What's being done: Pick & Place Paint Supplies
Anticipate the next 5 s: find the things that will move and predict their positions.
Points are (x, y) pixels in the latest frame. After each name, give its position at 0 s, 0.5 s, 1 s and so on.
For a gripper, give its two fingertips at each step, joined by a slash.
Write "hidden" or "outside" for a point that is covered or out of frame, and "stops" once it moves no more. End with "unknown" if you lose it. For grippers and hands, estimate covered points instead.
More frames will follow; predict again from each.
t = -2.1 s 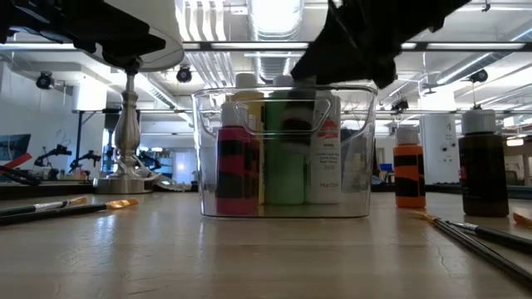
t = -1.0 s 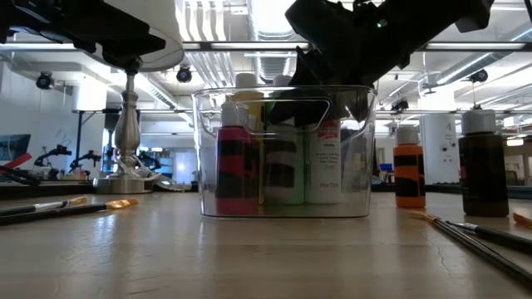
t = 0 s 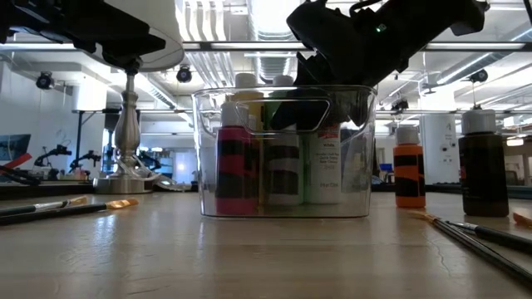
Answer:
robot's right gripper: (273, 125)/(282, 130) (270, 123)/(281, 130) (270, 122)/(282, 130) (287, 97)/(296, 106) outside/(378, 22) (427, 31)/(424, 48) (415, 80)/(416, 89) (404, 96)/(406, 106) (405, 128)/(405, 134) (403, 134)/(403, 138) (404, 143)/(405, 146)

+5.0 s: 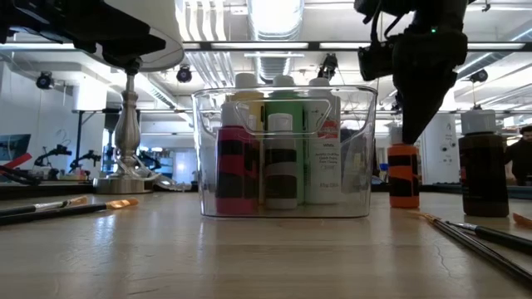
orange paint bottle: (403, 168) (403, 168) (403, 168) (402, 166) (400, 143) (392, 68) (353, 29) (317, 49) (297, 74) (287, 113) (285, 159)
robot's right gripper: (404, 143)/(405, 146) (400, 144)/(401, 147) (395, 143)/(397, 147) (395, 144)/(396, 146) (389, 122)/(390, 128) (389, 30)/(389, 43) outside/(357, 6) (309, 21)/(314, 34) (294, 34)/(302, 46) (284, 79)/(293, 88) (276, 128)/(285, 132)

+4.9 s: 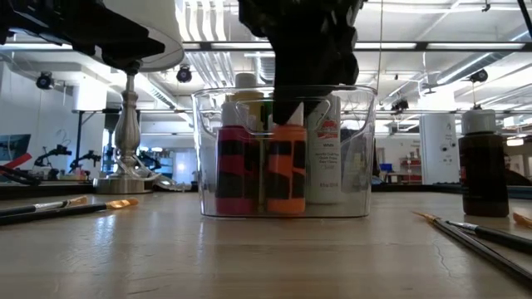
robot's right gripper: (280, 125)/(289, 129) (272, 127)/(283, 132) (278, 127)/(290, 133) (283, 105)/(294, 115) (352, 31)/(357, 47) (442, 30)/(443, 41) (469, 79)/(469, 85) (487, 92)/(483, 100) (482, 117)/(481, 127) (474, 137)/(474, 143) (469, 132)/(469, 136)

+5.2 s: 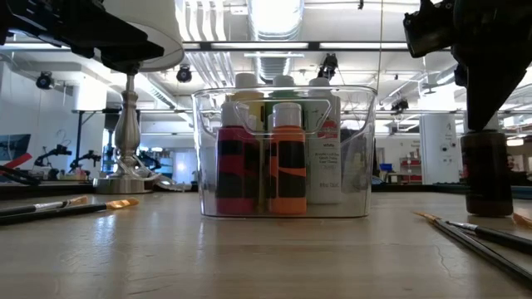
dark brown paint bottle: (485, 163) (486, 164) (486, 164) (486, 164) (486, 164) (480, 150) (443, 78) (391, 20) (352, 47) (341, 82) (329, 117)
robot's right gripper: (472, 130)/(471, 134) (480, 128)/(479, 136) (479, 130)/(478, 134) (480, 130)/(479, 134) (480, 130)/(479, 134) (482, 129)/(481, 134) (444, 34)/(442, 49) outside (358, 14)/(359, 28) (335, 31)/(337, 42) (326, 88)/(329, 93)

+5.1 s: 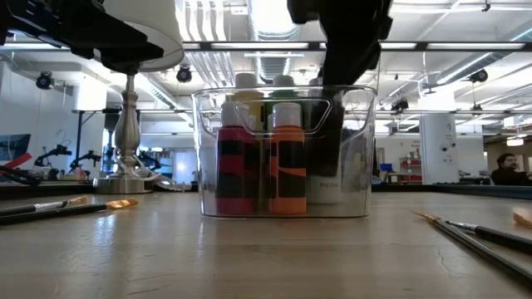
dark brown paint bottle: (327, 125) (322, 157) (322, 160) stops
robot's right gripper: (326, 98)/(328, 103) (318, 129)/(321, 132) (323, 130)/(326, 135) (323, 132)/(327, 137) (323, 124)/(327, 130) (349, 105)/(352, 114) (418, 50)/(416, 62) outside/(519, 5) outside outside outside

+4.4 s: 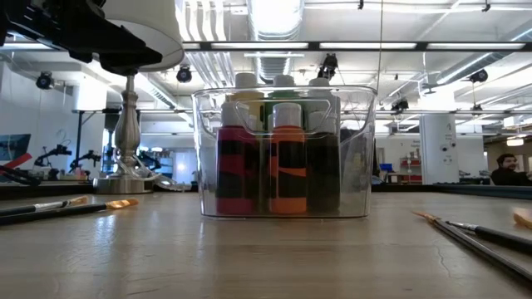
purple paint bottle: hidden hidden hidden hidden hidden hidden hidden (499, 103) (461, 89) (413, 71) (366, 53)
robot's right gripper: outside outside outside outside outside outside outside (519, 86)/(518, 96) outside outside (367, 9)/(365, 24)

